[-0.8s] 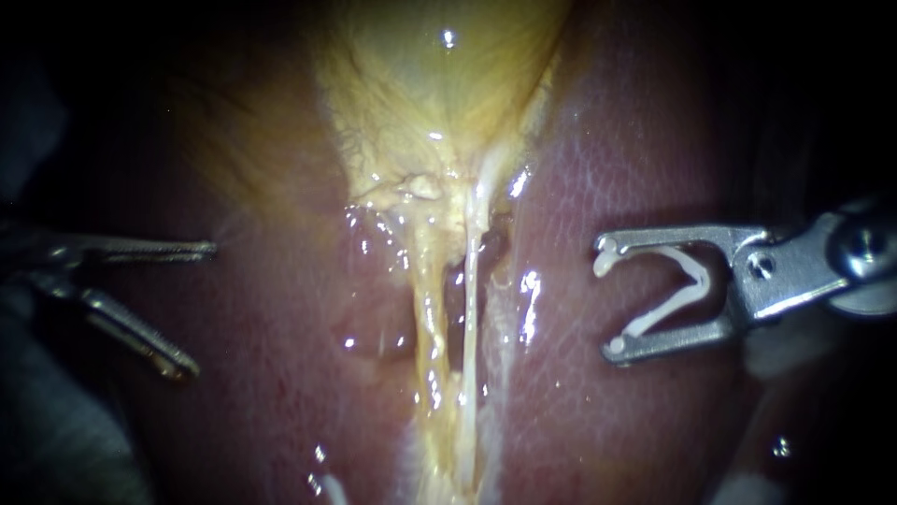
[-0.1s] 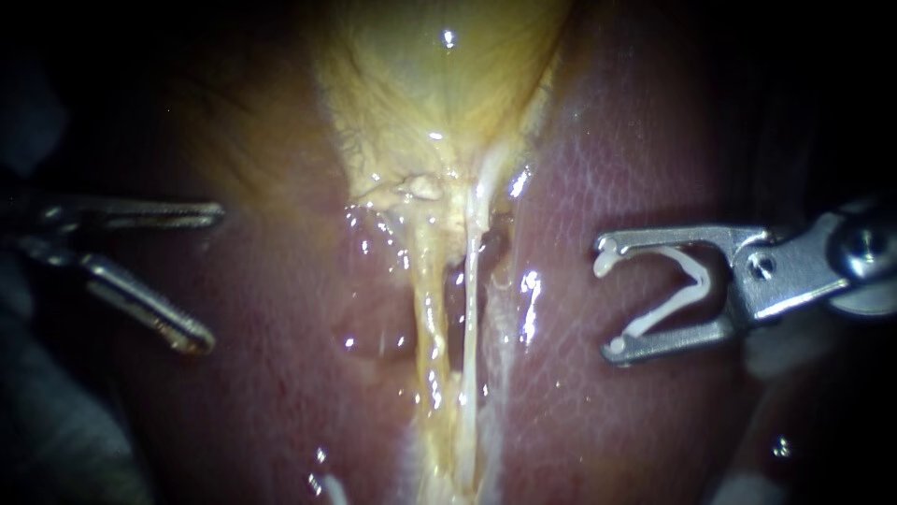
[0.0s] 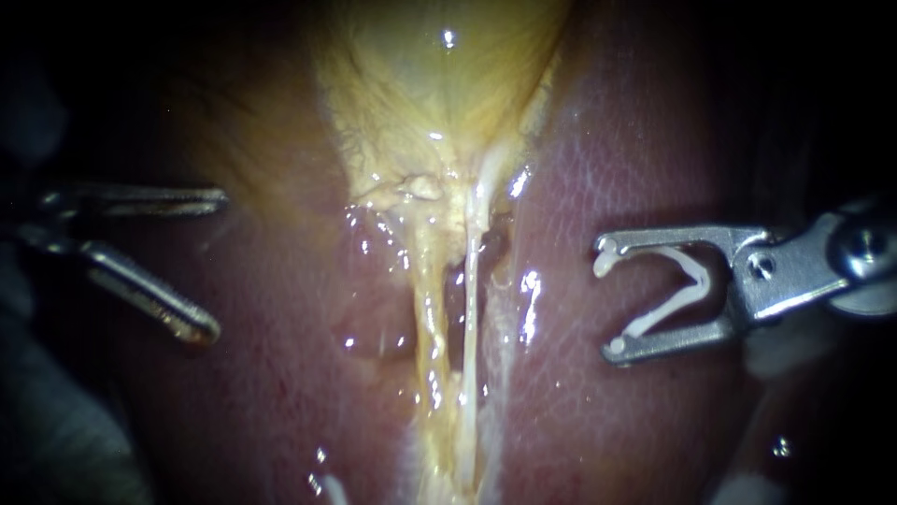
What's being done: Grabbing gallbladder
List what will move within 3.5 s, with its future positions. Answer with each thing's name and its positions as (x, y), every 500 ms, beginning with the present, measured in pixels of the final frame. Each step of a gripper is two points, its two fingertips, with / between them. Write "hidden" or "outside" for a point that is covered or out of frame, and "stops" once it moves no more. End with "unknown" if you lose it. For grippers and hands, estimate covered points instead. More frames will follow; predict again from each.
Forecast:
yellow-green gallbladder: (440, 95) (440, 95) (442, 97) (444, 98) (444, 99) (438, 93) (428, 83) (418, 73)
left gripper: (226, 199)/(216, 335) (287, 143)/(301, 293) (351, 154)/(366, 275) (415, 166)/(430, 257) (426, 181)/(428, 224) (411, 167)/(408, 190) (379, 134)/(376, 155) (348, 101)/(343, 121)

